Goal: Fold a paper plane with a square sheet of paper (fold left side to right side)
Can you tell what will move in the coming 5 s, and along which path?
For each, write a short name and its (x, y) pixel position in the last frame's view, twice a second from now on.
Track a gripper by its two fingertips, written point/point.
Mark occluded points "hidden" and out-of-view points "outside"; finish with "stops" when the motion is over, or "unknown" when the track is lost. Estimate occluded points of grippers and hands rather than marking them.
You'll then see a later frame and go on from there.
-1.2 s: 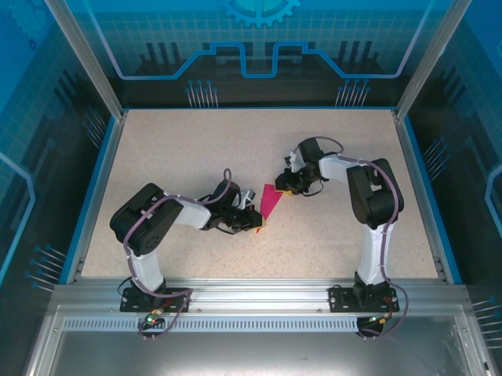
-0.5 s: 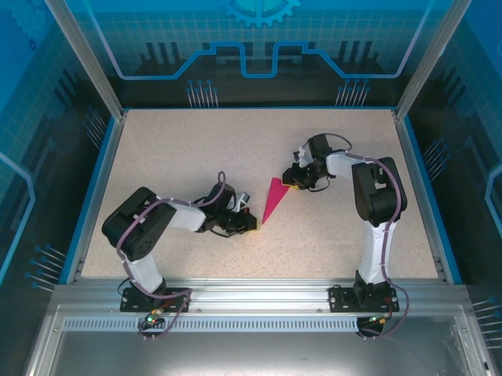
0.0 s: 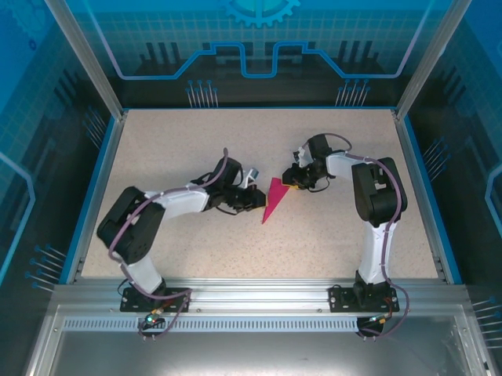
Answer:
pink folded paper plane: (276, 193) (276, 193) (276, 193) (276, 193) (275, 194) (275, 194) (275, 194) (277, 198) (279, 201) stops
robot's left gripper: (266, 205)/(267, 205) (273, 208)/(276, 207) (272, 211)/(274, 211) (272, 211)/(274, 211) (270, 212)/(274, 211) (249, 184)/(257, 183) (208, 201)/(223, 199) (204, 203)/(219, 201) (203, 203)/(218, 201) (200, 204)/(216, 201) (198, 203)/(215, 200)
robot's right gripper: (282, 184)/(287, 186) (282, 184)/(286, 186) (282, 184)/(287, 186) (284, 182)/(289, 184) (299, 169)/(306, 172) (287, 185)/(304, 188) (268, 201)/(287, 200) (281, 204)/(281, 204) (275, 200)/(275, 200) (288, 203)/(301, 203) (275, 213)/(293, 212)

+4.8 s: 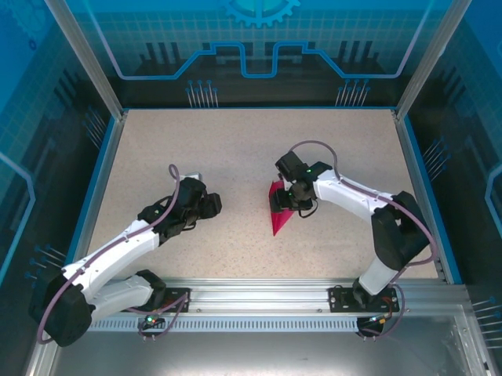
pink folded paper plane: (281, 204) (281, 204) (280, 204) (275, 194) (271, 177) stops
robot's left gripper: (199, 203)/(215, 200) (198, 203)/(215, 200) (198, 203)/(215, 200) (194, 203)/(216, 200) (187, 208)/(214, 204) (187, 210)/(214, 205) (187, 210)/(214, 206) (187, 211)/(214, 206) (186, 212)/(214, 208) (166, 203)/(192, 191) (141, 198)/(167, 185)
robot's right gripper: (276, 209)/(294, 207) (272, 216)/(289, 215) (274, 216)/(285, 216) (275, 203)/(278, 203) (271, 184)/(273, 184) (271, 182)/(274, 182) (269, 183)/(272, 183) (268, 184)/(273, 184) (264, 182)/(275, 180) (283, 168)/(305, 163) (338, 189)/(366, 192)

